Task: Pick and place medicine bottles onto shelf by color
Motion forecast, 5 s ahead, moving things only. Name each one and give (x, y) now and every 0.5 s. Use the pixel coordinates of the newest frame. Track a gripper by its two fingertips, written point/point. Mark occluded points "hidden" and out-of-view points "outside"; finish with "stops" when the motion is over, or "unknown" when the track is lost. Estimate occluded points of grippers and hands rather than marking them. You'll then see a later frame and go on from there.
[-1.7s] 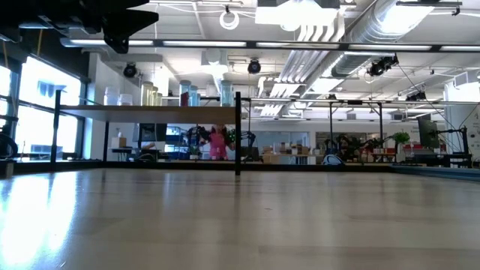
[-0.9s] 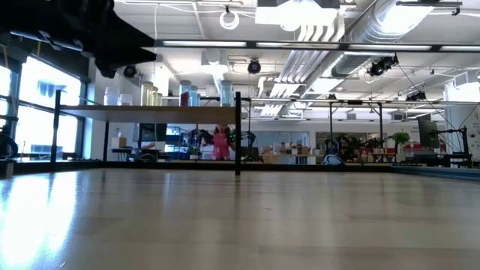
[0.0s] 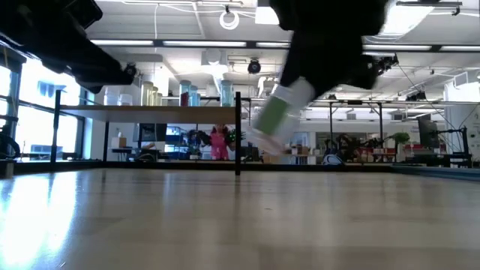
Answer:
white medicine bottle with green label: (281, 115) (209, 89) (187, 73) (186, 73) (187, 73) (188, 74) (189, 73) (193, 68) (180, 49) (151, 38) (129, 42)
robot's left gripper: (133, 79)/(122, 68) (127, 87)/(109, 75) (135, 80)/(116, 66) (167, 62)/(152, 44) (197, 80)/(189, 68) (193, 81)/(187, 74) (192, 81)/(187, 74) (197, 81)/(194, 76) (190, 42)/(193, 37) (147, 45)/(154, 41) (122, 41)/(131, 39)
robot's right gripper: (284, 94)/(294, 109) (216, 73)/(225, 87) (194, 56)/(203, 70) (196, 58)/(204, 72) (197, 56)/(205, 70) (198, 57)/(206, 71) (195, 54)/(206, 73) outside/(220, 23) outside outside outside/(278, 2)

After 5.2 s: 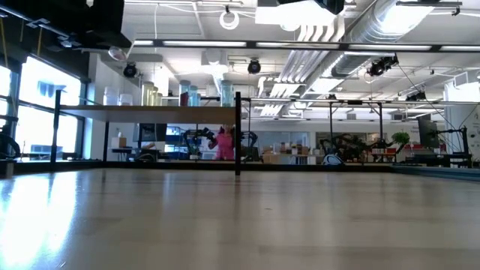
white medicine bottle with green label: (122, 43) (112, 52) (102, 59) (103, 60) (114, 45) (126, 31) (124, 27) (122, 23) (118, 17) (114, 13) (117, 6)
robot's left gripper: (121, 45)/(130, 43) (109, 52)/(119, 52) (98, 64)/(109, 63) (97, 68)/(107, 68) (119, 65)/(126, 65) (126, 36)/(131, 33) (133, 24)/(132, 19) (129, 31)/(124, 25) (123, 23)/(115, 14) (120, 20)/(110, 8) (124, 5)/outside
robot's right gripper: outside/(279, 3) outside/(280, 5) outside/(280, 7) outside/(280, 7) outside/(264, 4) outside outside (191, 9)/(201, 19) outside outside outside

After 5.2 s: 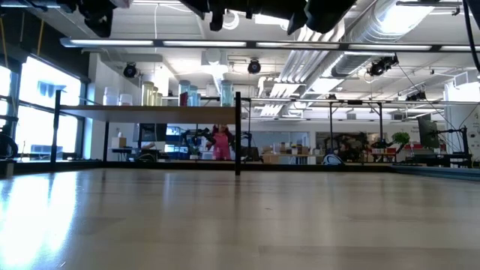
white medicine bottle with green label: (121, 0) hidden hidden hidden hidden hidden (173, 46) (176, 56) (176, 57) (174, 53) (173, 53)
robot's left gripper: outside outside outside outside outside (171, 11)/outside (151, 26)/(143, 8) (158, 36)/(146, 13) (176, 52)/(166, 30) (180, 51)/(169, 29) (179, 46)/(171, 33)
robot's right gripper: outside outside outside outside outside/(157, 1) (152, 10)/(157, 22) (162, 58)/(168, 70) (166, 69)/(172, 81) stops

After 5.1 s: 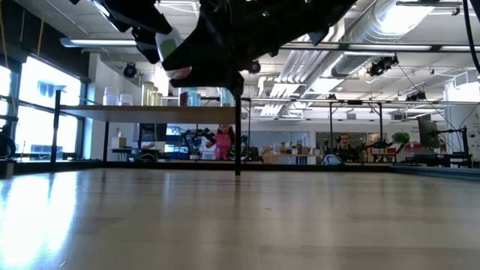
white medicine bottle with green label: (173, 53) (166, 62) (135, 68) (118, 76) (109, 81) (103, 89) (101, 92) stops
robot's left gripper: (178, 47)/(171, 34) (171, 55)/(166, 45) (136, 60)/(137, 55) (116, 74)/(121, 73) (105, 73)/(112, 74) (101, 87)/(108, 88) (97, 90)/(106, 92) stops
robot's right gripper: (166, 70)/(173, 84) (178, 46)/(187, 64) (202, 31)/(211, 46) (206, 38)/(214, 51) stops

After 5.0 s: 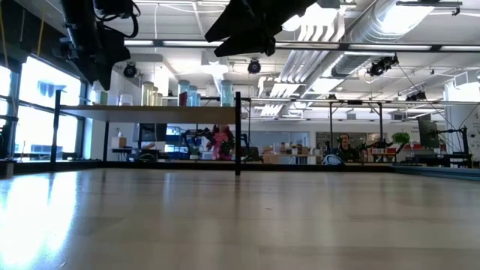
robot's left gripper: (96, 87)/(106, 89) (99, 73)/(110, 75) (116, 51)/(121, 46) (118, 17)/(118, 6) (123, 36)/(117, 23) (125, 47)/(116, 32) (126, 50)/(114, 35) (125, 50)/(111, 36) (121, 73)/(106, 60) (121, 72)/(107, 60) (124, 58)/(109, 45)
robot's right gripper: (207, 40)/(215, 54) (207, 40)/(215, 54) (211, 28)/(218, 42) outside (287, 1)/(288, 11) (291, 11)/(292, 21) (320, 48)/(323, 55) (352, 31)/(349, 46) (361, 56)/(357, 71) (362, 67)/(358, 81) (358, 78)/(359, 89)

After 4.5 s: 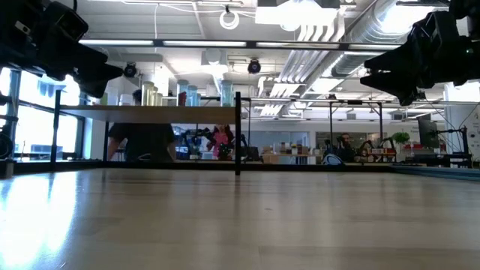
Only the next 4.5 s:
robot's left gripper: (121, 72)/(107, 60) (124, 58)/(109, 45) (124, 56)/(108, 45) (124, 60)/(109, 50) stops
robot's right gripper: (362, 67)/(358, 81) (358, 78)/(359, 89) (358, 83)/(360, 94) stops

